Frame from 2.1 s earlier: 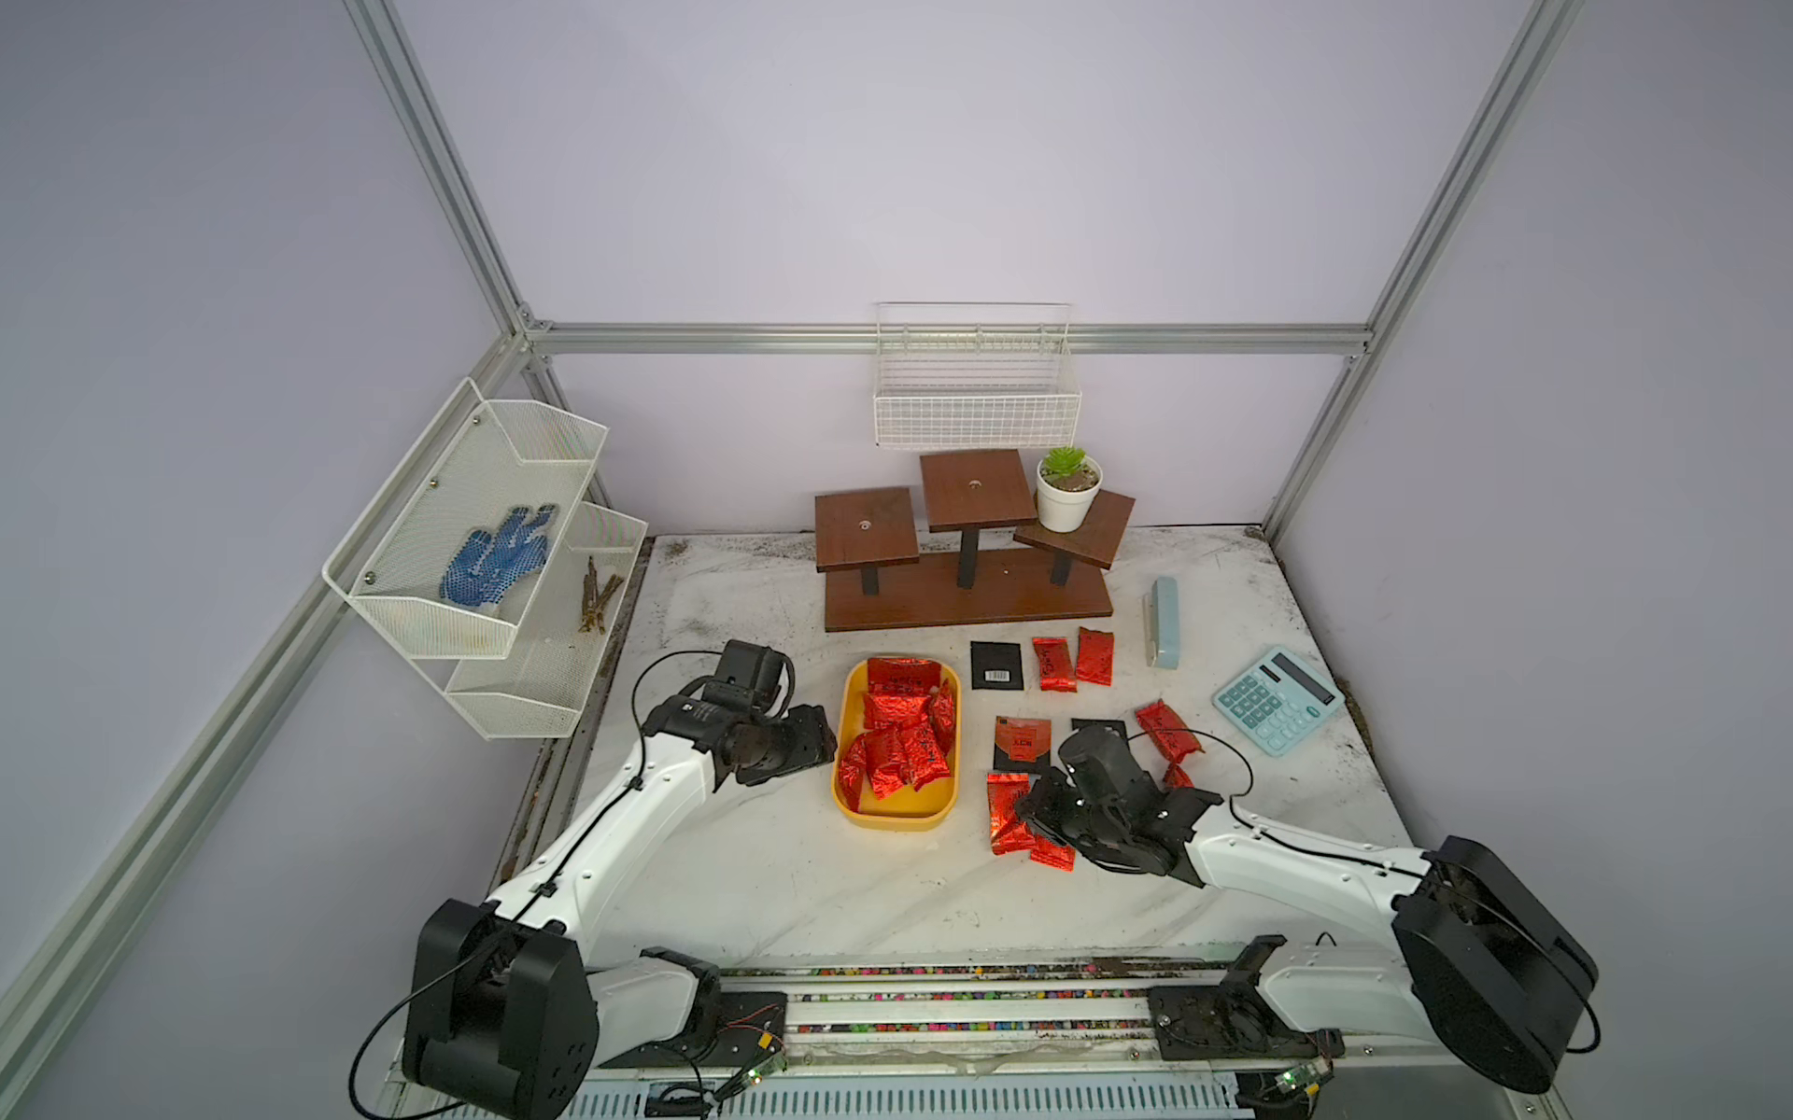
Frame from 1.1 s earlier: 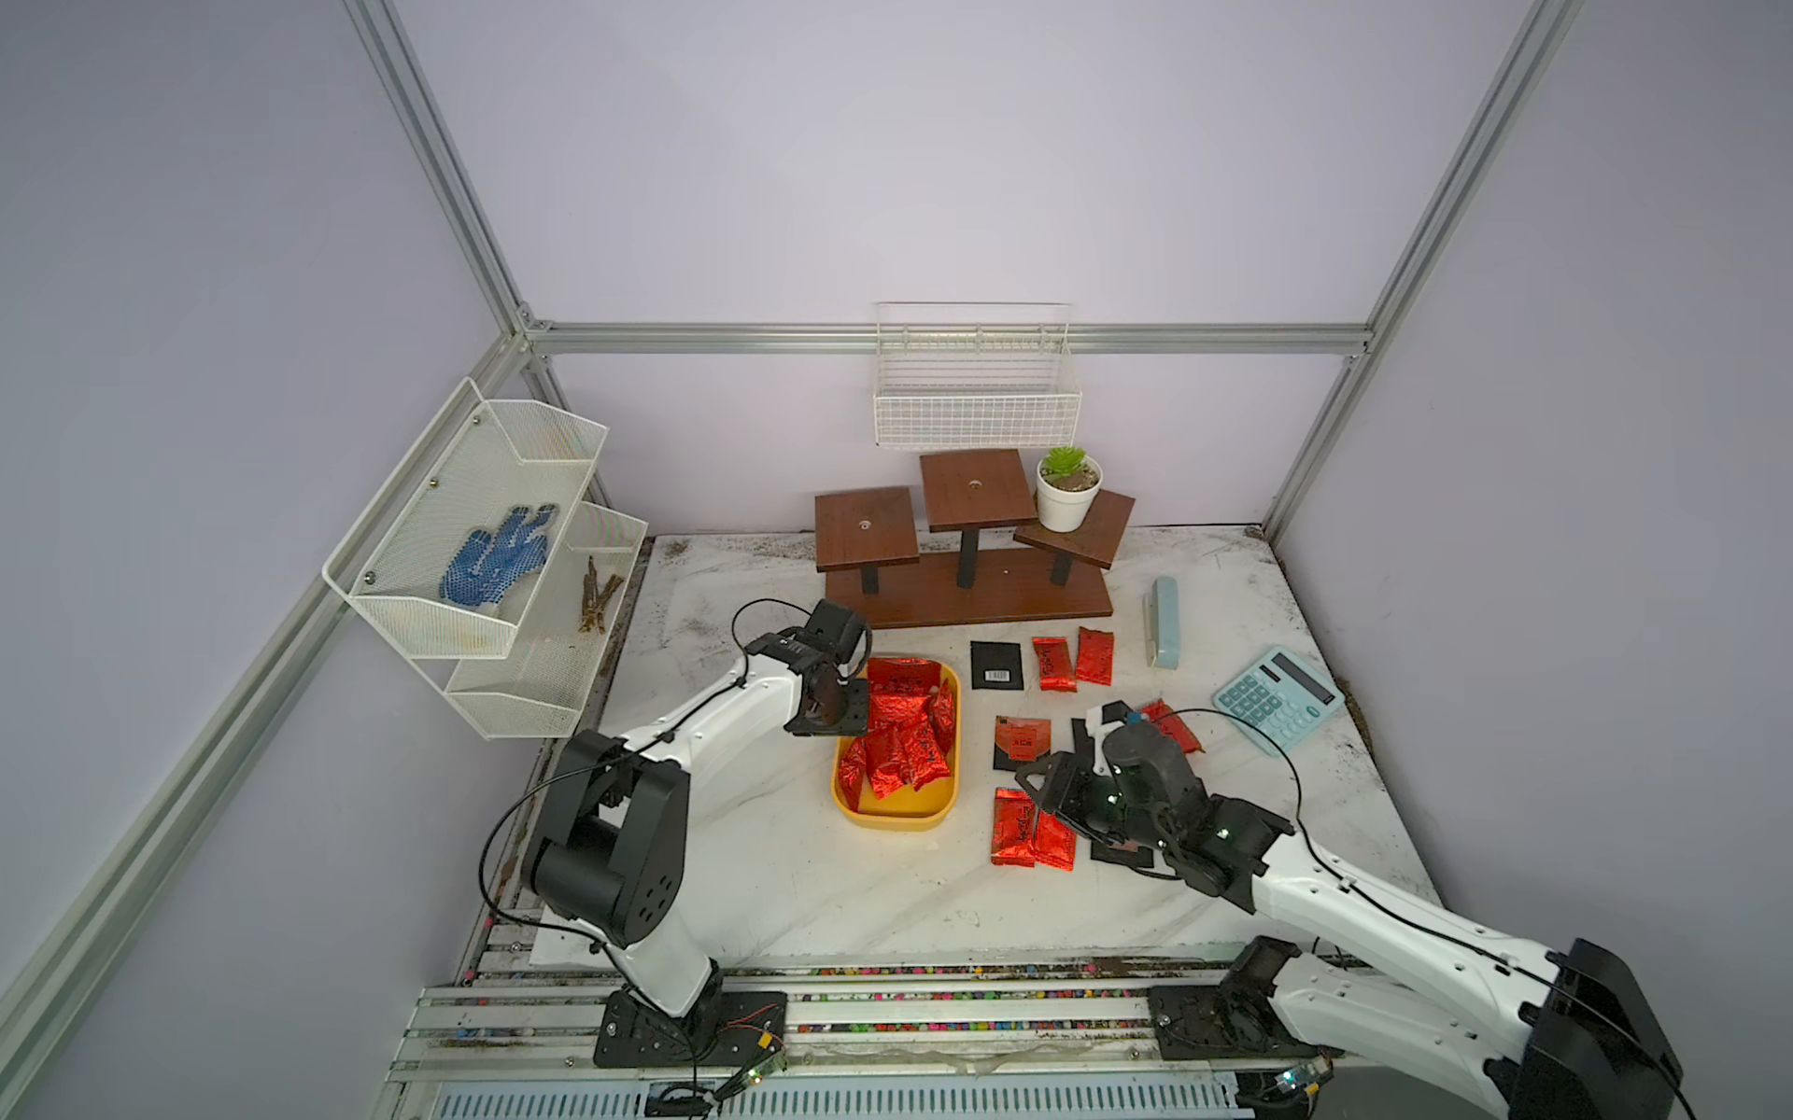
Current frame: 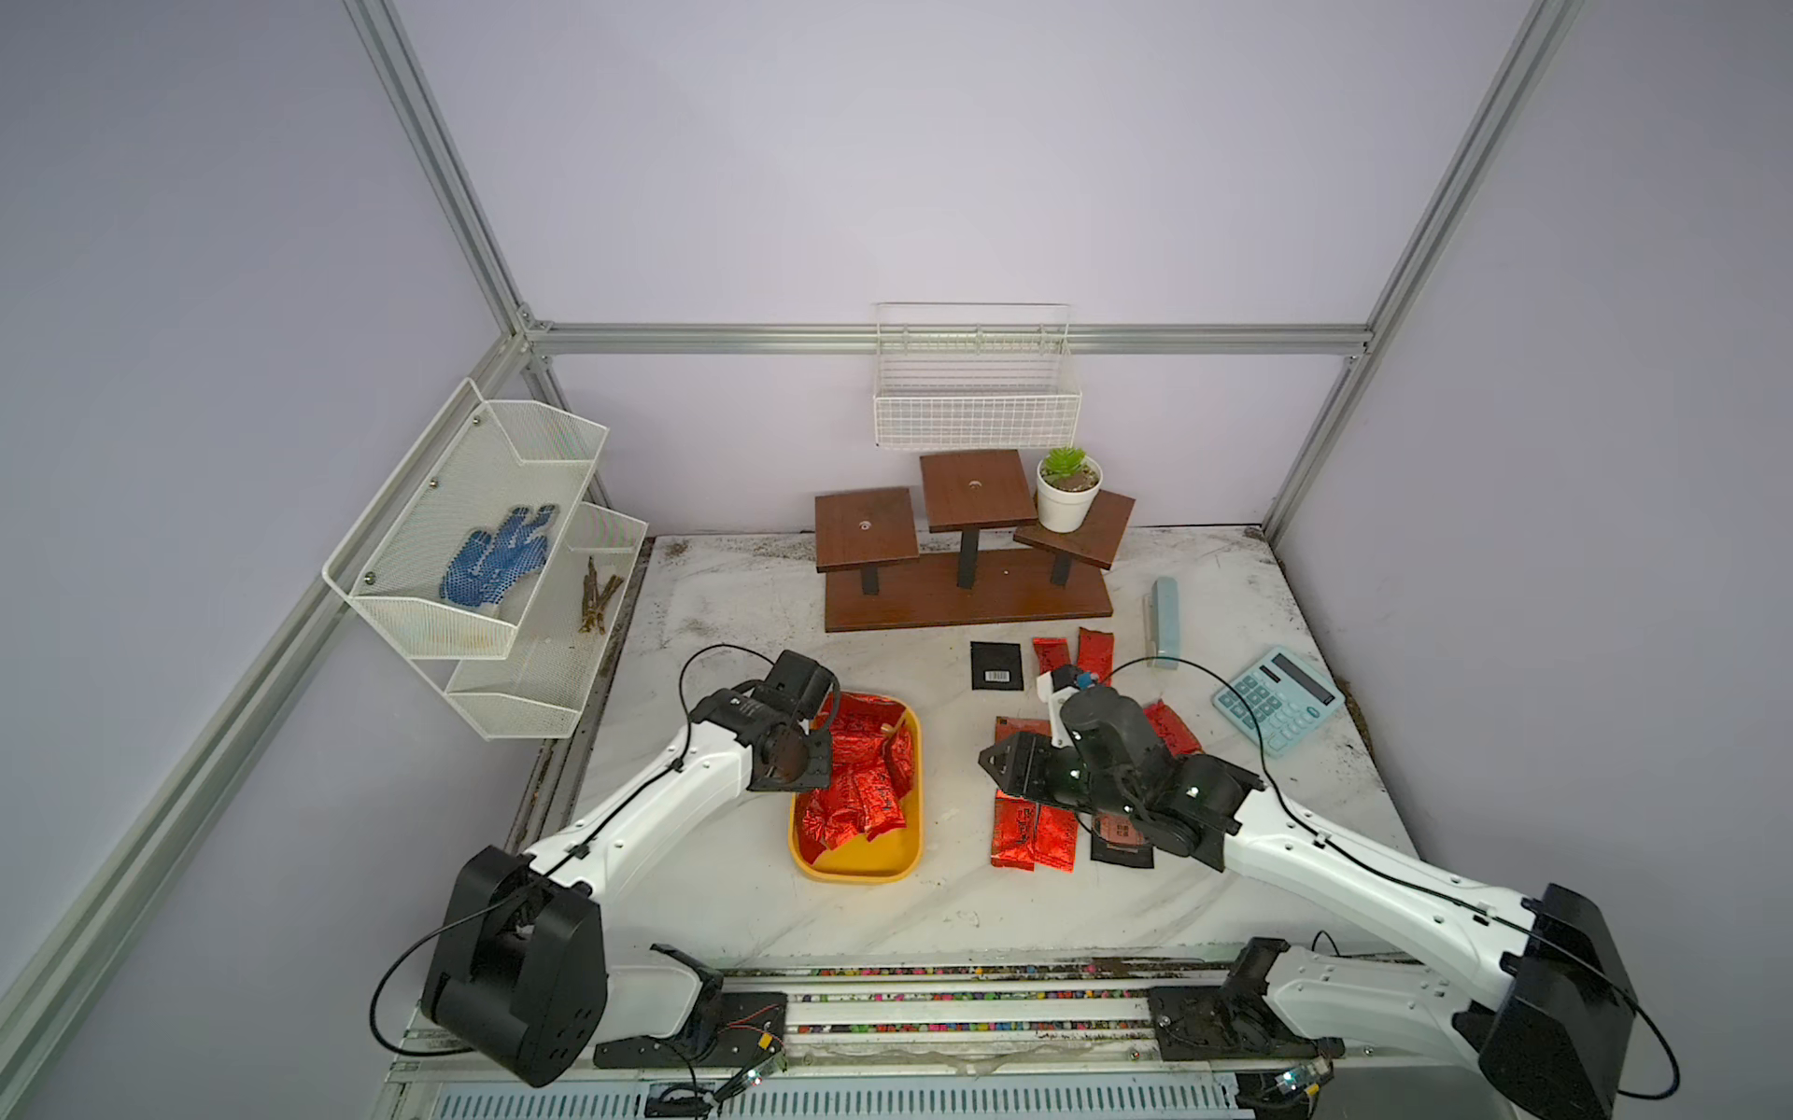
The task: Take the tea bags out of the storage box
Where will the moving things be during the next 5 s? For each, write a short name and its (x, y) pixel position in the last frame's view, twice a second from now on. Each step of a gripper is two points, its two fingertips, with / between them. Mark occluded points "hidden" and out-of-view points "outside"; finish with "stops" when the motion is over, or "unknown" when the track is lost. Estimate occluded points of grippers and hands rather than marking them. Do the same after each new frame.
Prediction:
red foil tea bag: (818, 815) (806, 832) (810, 837) (810, 835) (809, 833) (811, 822) (848, 763) (932, 677) stops
left gripper: (821, 787)/(801, 787) (807, 805)/(770, 805) (799, 804)/(749, 796) (787, 785)/(771, 756) (778, 806)/(774, 773) (774, 818)/(773, 787) (800, 806)/(797, 778) (849, 810)/(848, 783) (852, 827)/(854, 801) (853, 823)/(853, 797) (858, 798)/(864, 772)
right gripper: (995, 781)/(981, 756) (937, 794)/(919, 766) (904, 817)/(886, 790) (846, 857)/(832, 832) (817, 878)/(805, 852) (816, 862)/(808, 845) (863, 801)/(855, 784) (945, 697)/(942, 683) (935, 685)/(932, 673) (971, 690)/(968, 670) (993, 685)/(987, 662)

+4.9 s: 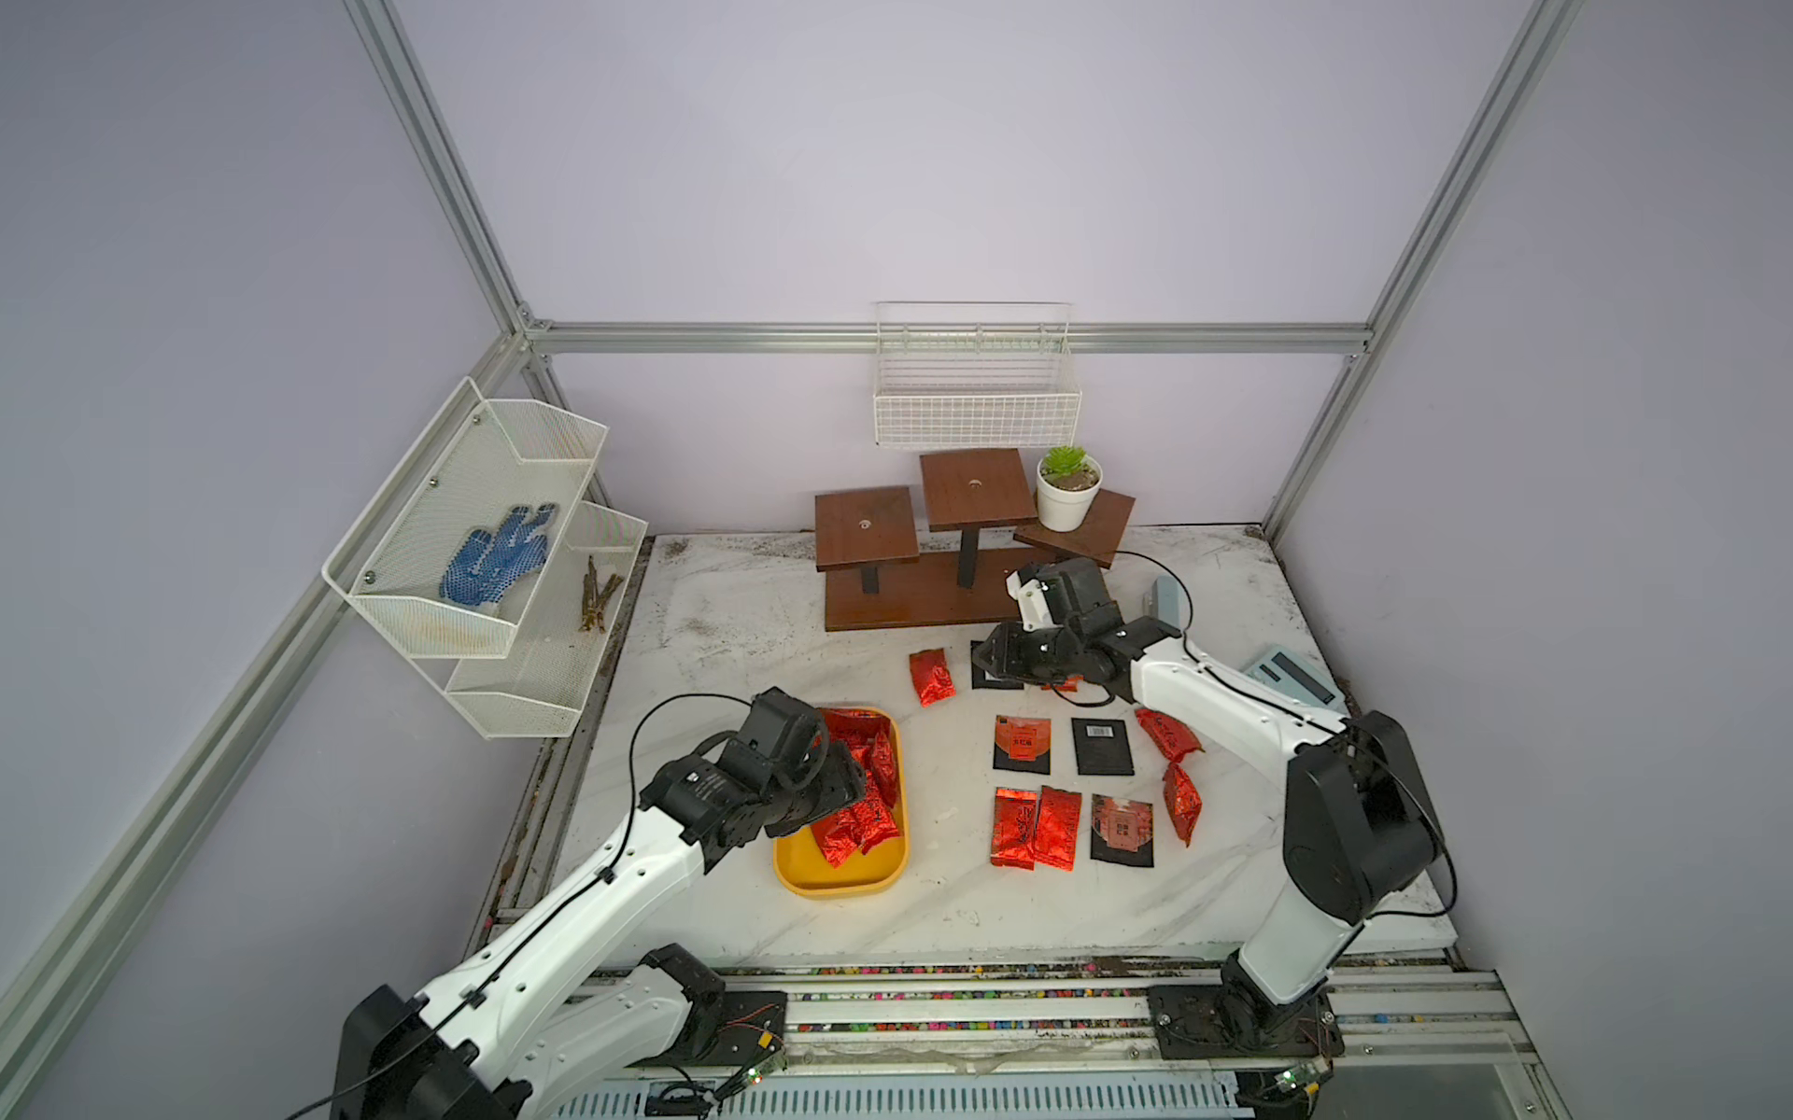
red foil tea bag: (883, 770) (883, 770) (883, 772) (882, 776) (890, 769) (931, 754) (966, 741) (978, 737) stops
left gripper: (857, 801)/(860, 773) (860, 789)/(881, 768) (868, 781)/(893, 765) (872, 775)/(888, 766) (885, 764)/(898, 757) (926, 746)/(938, 743) (959, 732)/(975, 732) (963, 736)/(1003, 736) (916, 740)/(954, 733) (856, 747)/(885, 733) (796, 758)/(815, 737)
right gripper: (989, 675)/(983, 652) (1010, 726)/(1002, 701) (1030, 755)/(1022, 730) (1034, 759)/(1025, 734) (1044, 764)/(1034, 739) (1065, 775)/(1053, 750) (1082, 785)/(1068, 760) (1086, 791)/(1072, 766) (1053, 788)/(1036, 764) (997, 797)/(978, 774) (919, 828)/(901, 804)

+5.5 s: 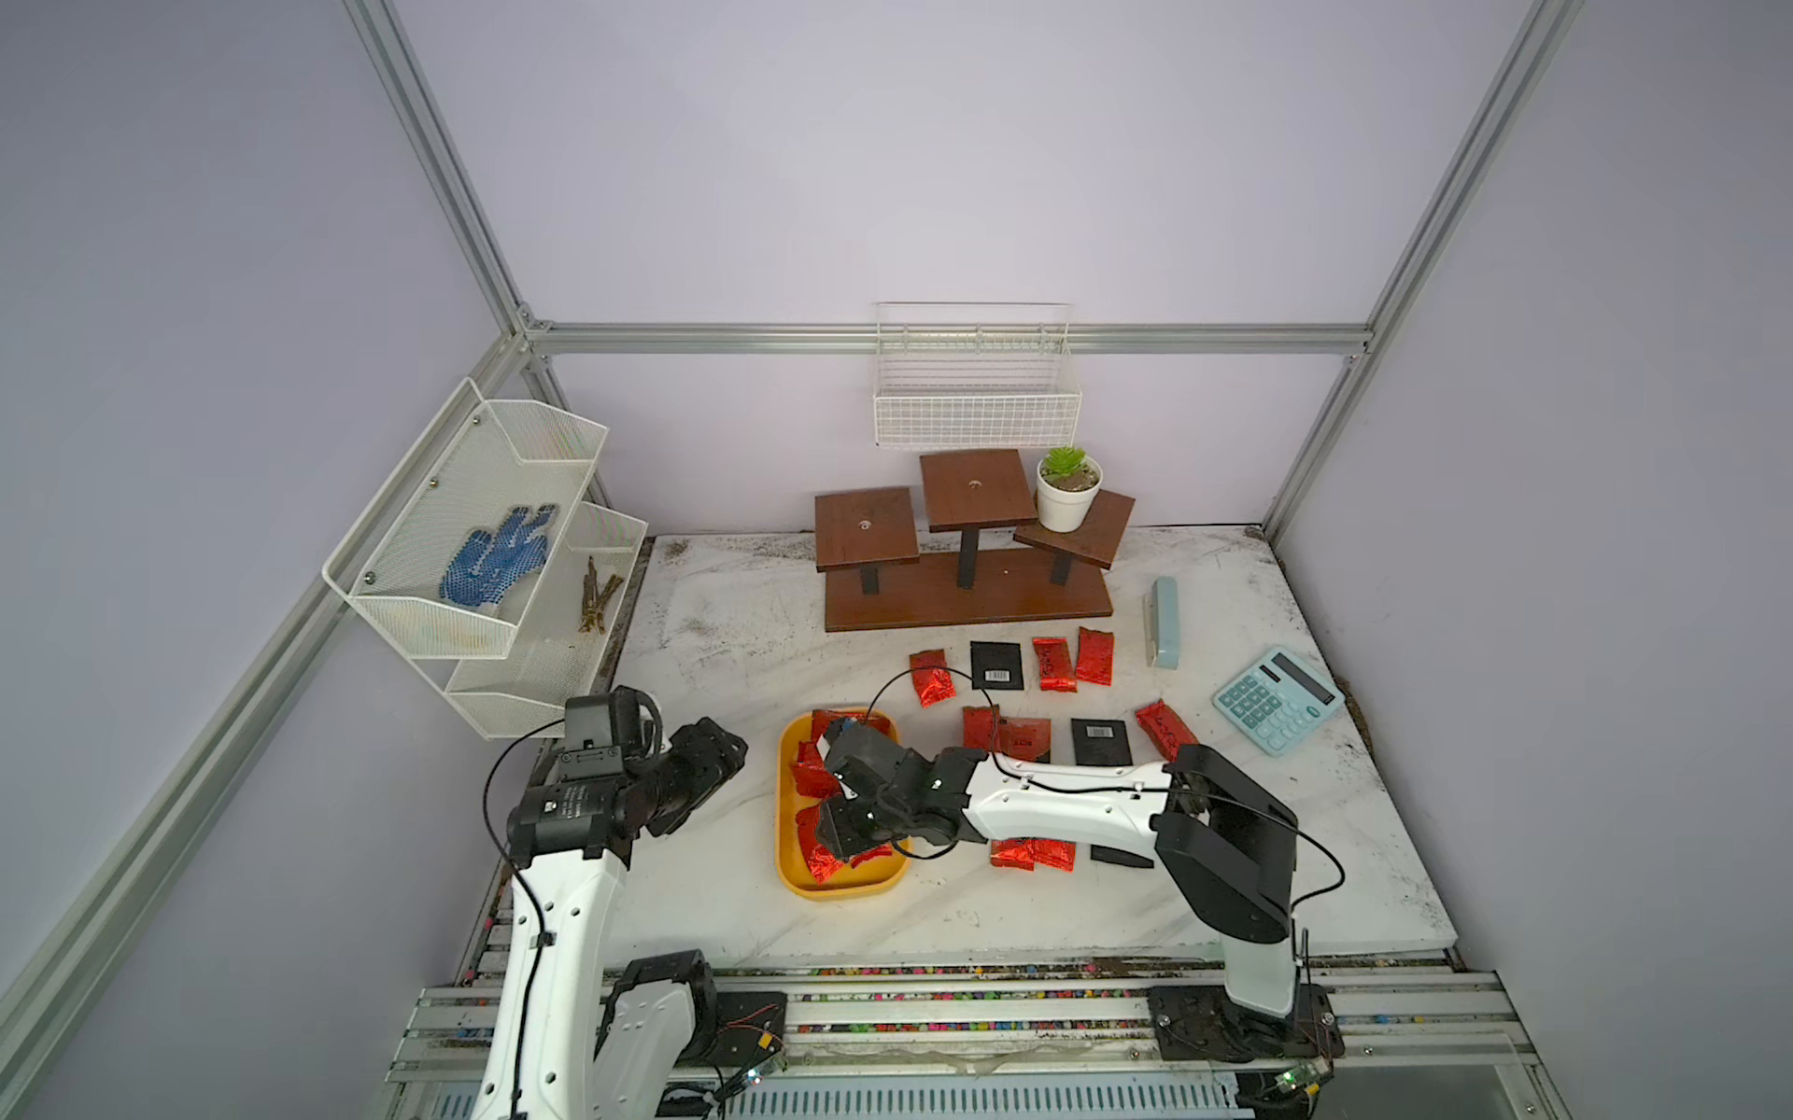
red foil tea bag: (821, 840) (814, 843) (810, 846) (809, 845) (800, 843) (807, 818) (908, 739) (941, 764) stops
left gripper: (737, 770)/(745, 742) (740, 777)/(749, 749) (745, 781)/(754, 753) (751, 781)/(762, 753) (751, 781)/(762, 753) (754, 781)/(765, 756) (773, 787)/(784, 759) (804, 806)/(812, 781) (804, 806)/(812, 781) (817, 815)/(832, 794) (831, 823)/(853, 808)
right gripper: (841, 860)/(824, 834) (837, 861)/(820, 834) (833, 861)/(818, 834) (829, 857)/(818, 835) (817, 857)/(811, 841) (829, 834)/(824, 820) (930, 756)/(924, 742) (961, 773)/(958, 759) (949, 767)/(946, 751) (958, 750)/(950, 729) (978, 743)/(963, 718)

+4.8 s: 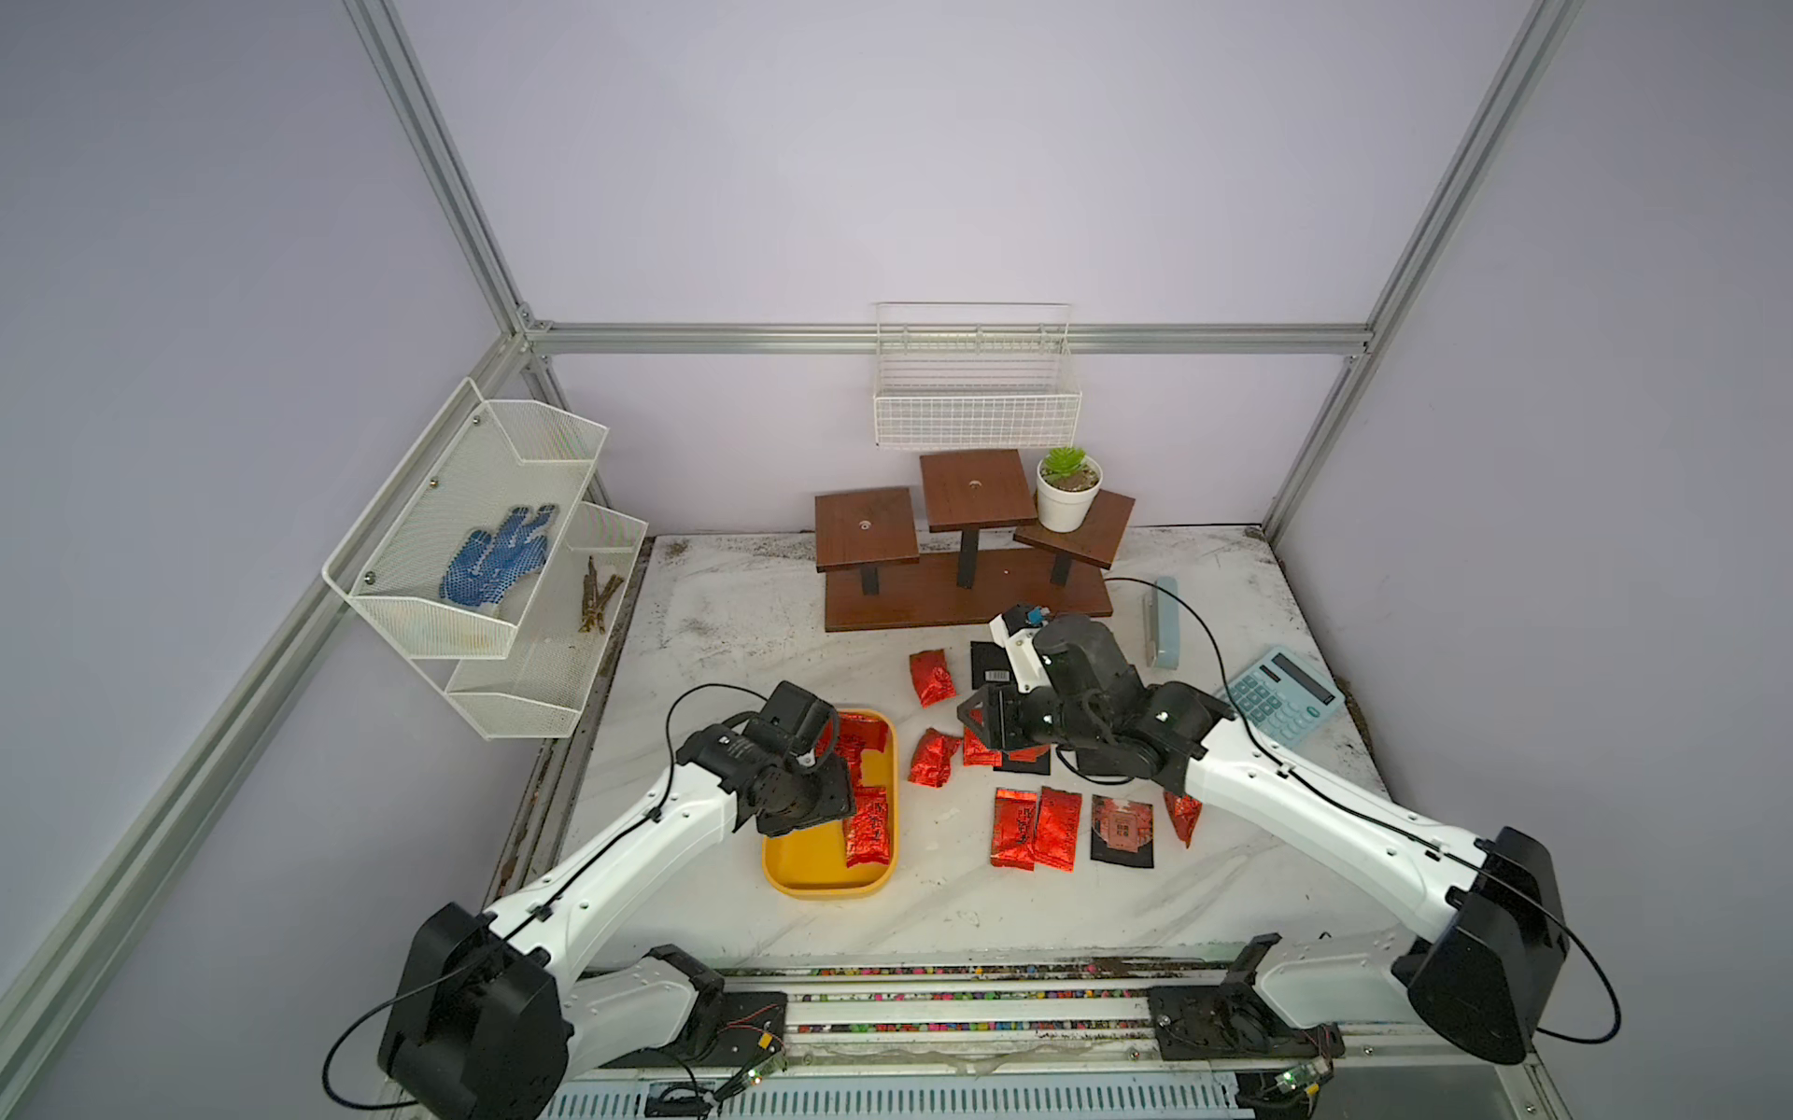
red foil tea bag: (866, 826) (860, 825) (854, 824) (856, 817) (899, 797) (952, 817) stops
left gripper: (829, 823)/(852, 806) (834, 823)/(855, 810) (839, 823)/(858, 814) (851, 817)/(867, 811) (895, 797)/(909, 792) (939, 812)/(954, 808) (911, 798)/(932, 789) (882, 784)/(911, 769) (811, 785)/(828, 763) (767, 798)/(776, 773) (769, 801)/(777, 778)
right gripper: (972, 736)/(958, 711) (986, 753)/(971, 728) (1000, 770)/(984, 745) (1016, 784)/(1000, 759) (1039, 786)/(1024, 762) (1055, 792)/(1039, 764) (1037, 789)/(1020, 763) (1019, 785)/(1002, 762) (941, 779)/(922, 755) (860, 784)/(839, 759) (834, 794)/(811, 769)

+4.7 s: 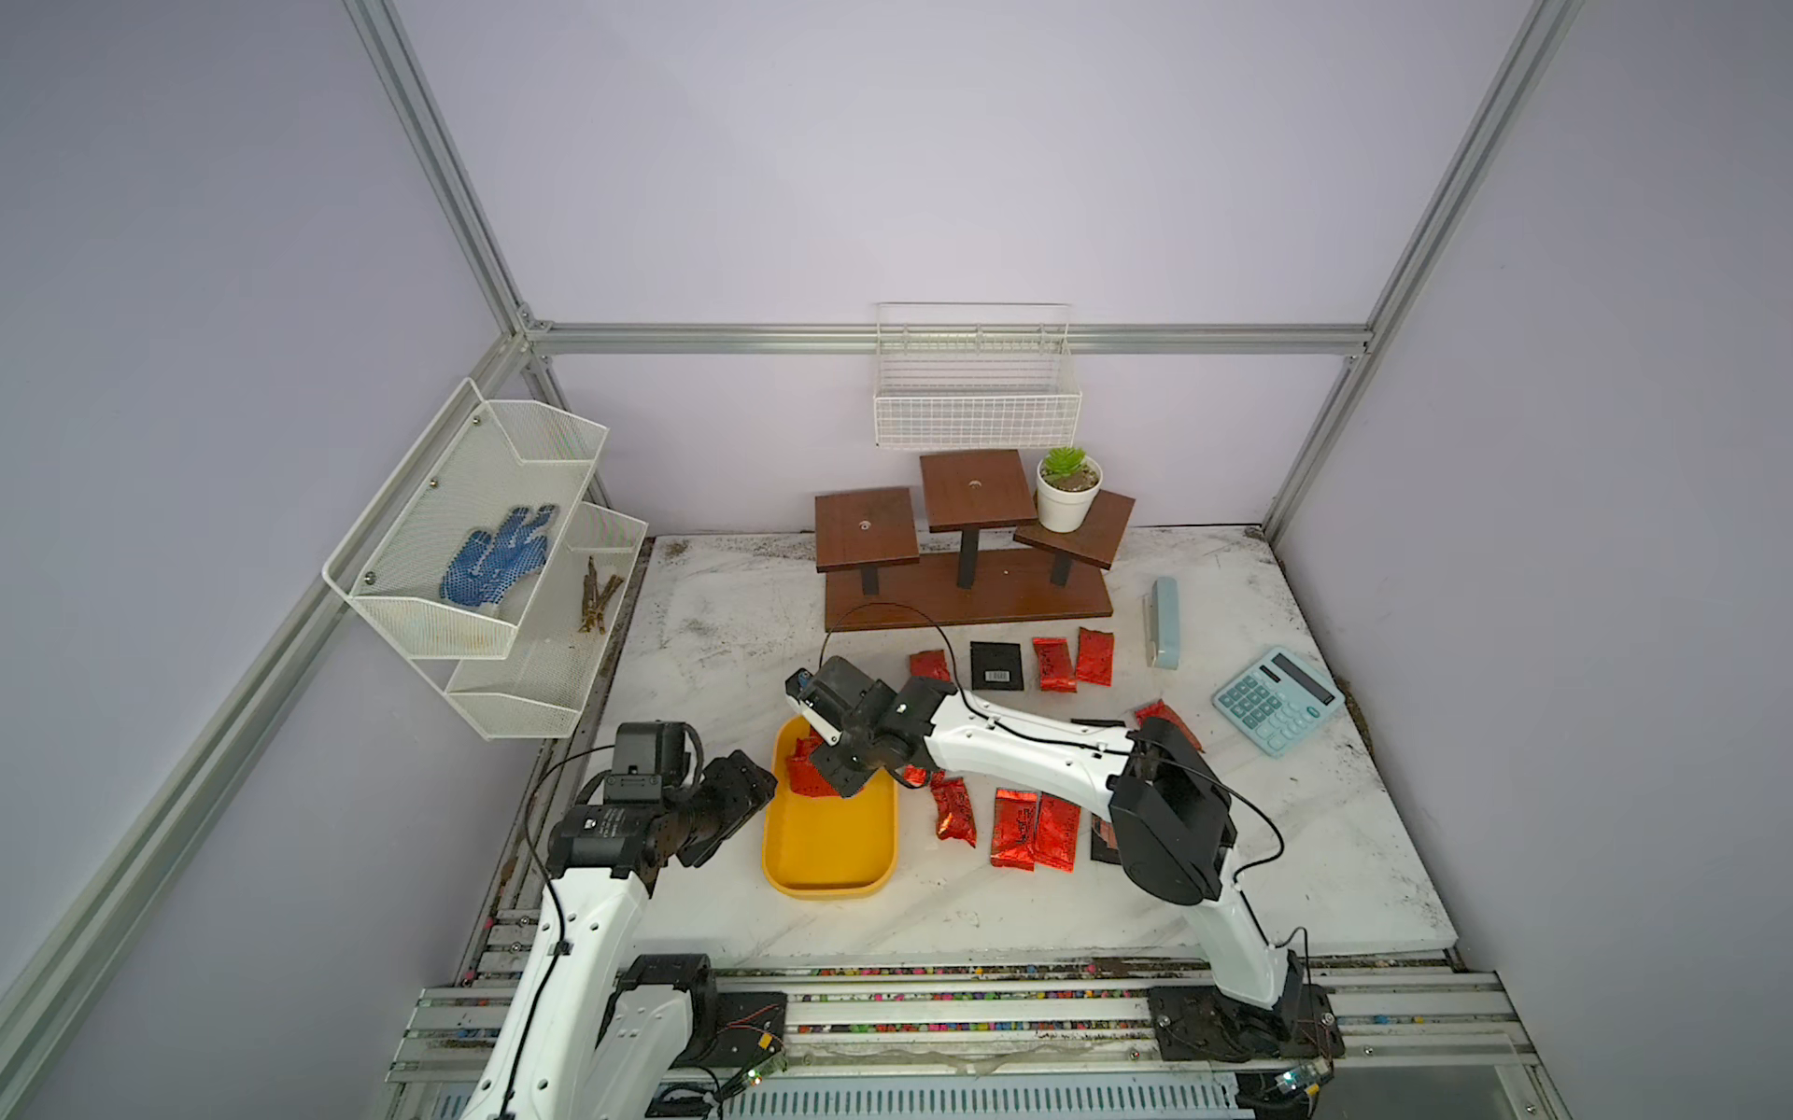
red foil tea bag: (824, 773) (820, 778) (817, 787) (827, 778) (888, 735) (948, 692) (1029, 710) (1034, 804) (982, 883) (941, 886) (924, 877)
left gripper: (765, 804)/(773, 778) (770, 801)/(779, 778) (770, 801)/(781, 778) (773, 804)/(782, 779) (786, 807)/(796, 782) (799, 811)/(810, 786) (839, 811)/(851, 785) (860, 806)/(871, 777) (847, 799)/(853, 768) (835, 795)/(840, 764) (828, 795)/(834, 764)
right gripper: (838, 790)/(815, 764) (832, 796)/(811, 773) (832, 802)/(818, 785) (845, 799)/(832, 782) (911, 760)/(901, 743) (977, 721)/(970, 704) (1055, 733)/(1051, 719) (1057, 823)/(1054, 809) (1005, 899)/(1002, 885) (966, 901)/(963, 887) (949, 897)/(943, 879)

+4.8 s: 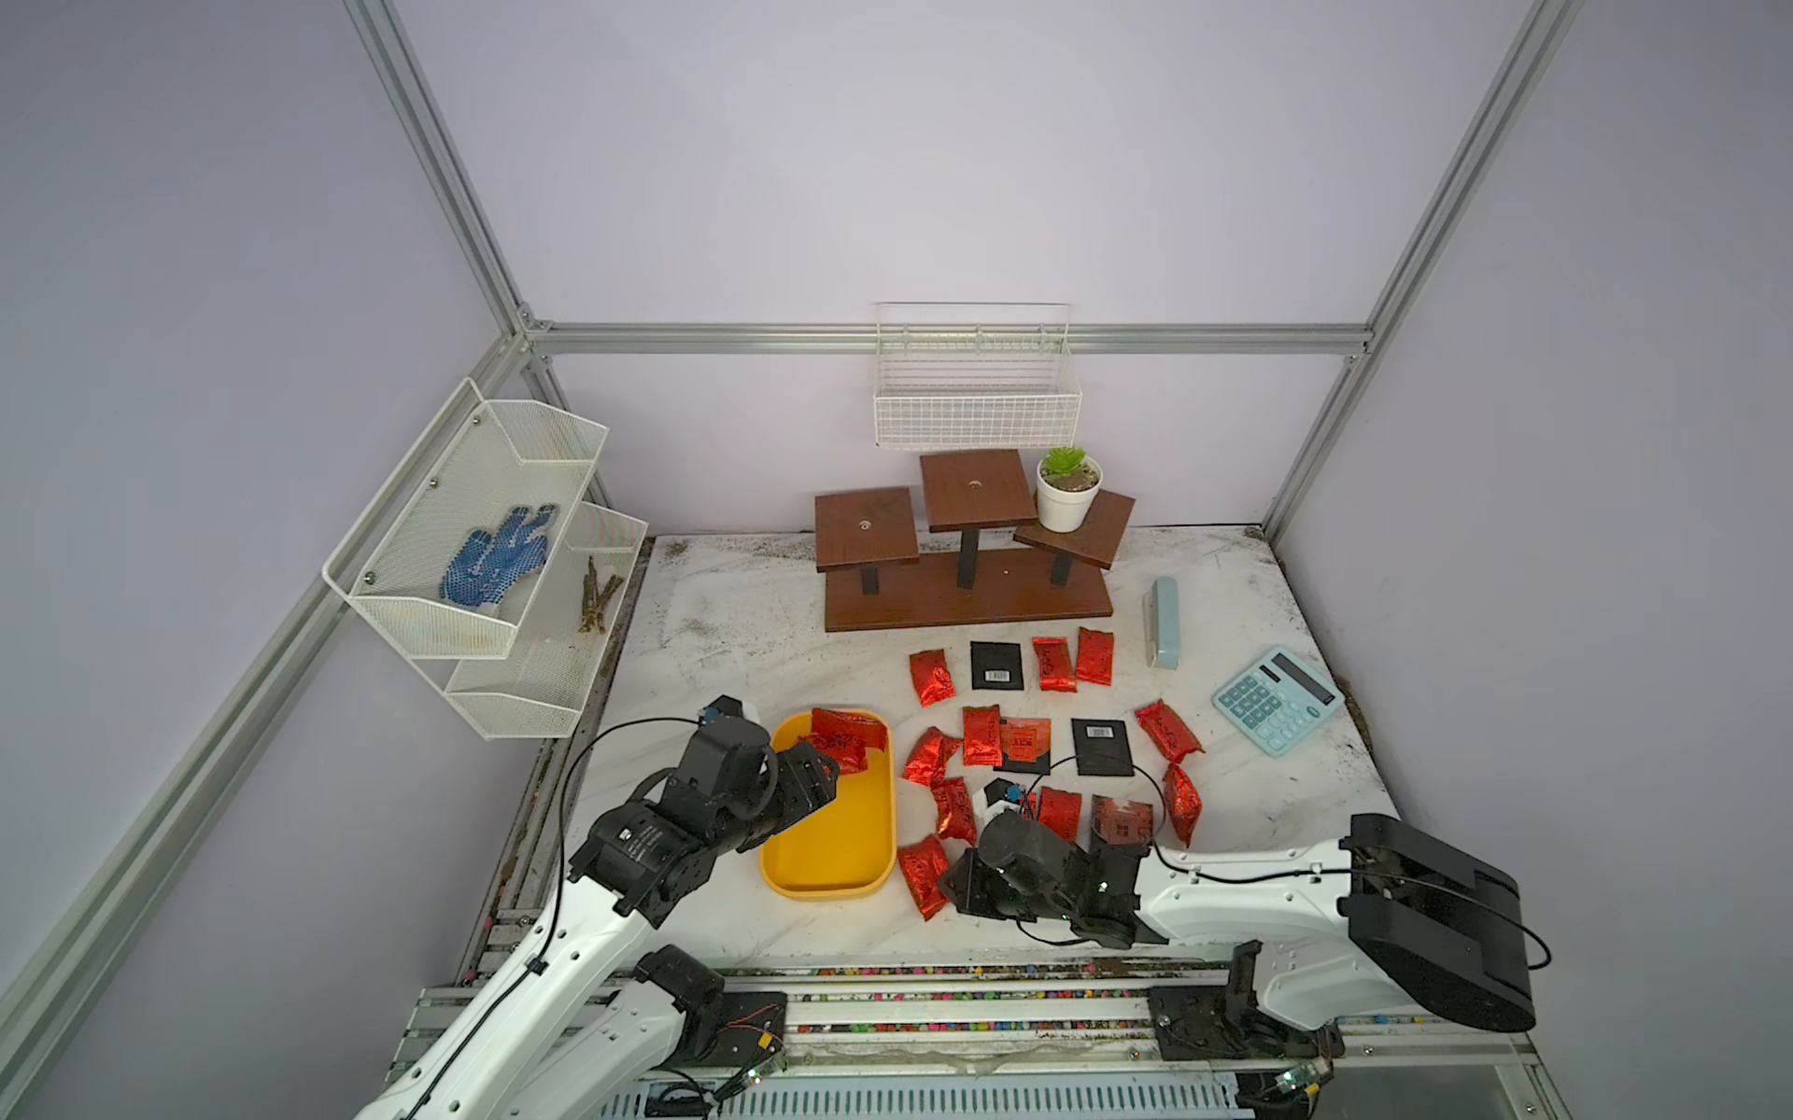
red foil tea bag: (846, 728) (846, 728) (846, 728) (846, 728) (846, 728) (846, 728) (844, 730) (843, 694) (866, 646) (859, 662) (865, 674)
left gripper: (829, 795)/(835, 764) (826, 795)/(832, 764) (798, 767)/(807, 739) (787, 774)/(797, 749) (784, 787)/(796, 760) (784, 792)/(797, 764) (784, 792)/(798, 764) (787, 795)/(801, 767) (783, 809)/(799, 779) stops
right gripper: (947, 893)/(944, 879) (952, 904)/(941, 879) (927, 820)/(910, 790) (867, 771)/(845, 743) (850, 760)/(828, 732) (849, 761)/(826, 734) (847, 757)/(831, 739) (863, 710)/(854, 696) (891, 650)/(885, 636) (882, 662)/(876, 648) (885, 669)/(874, 648)

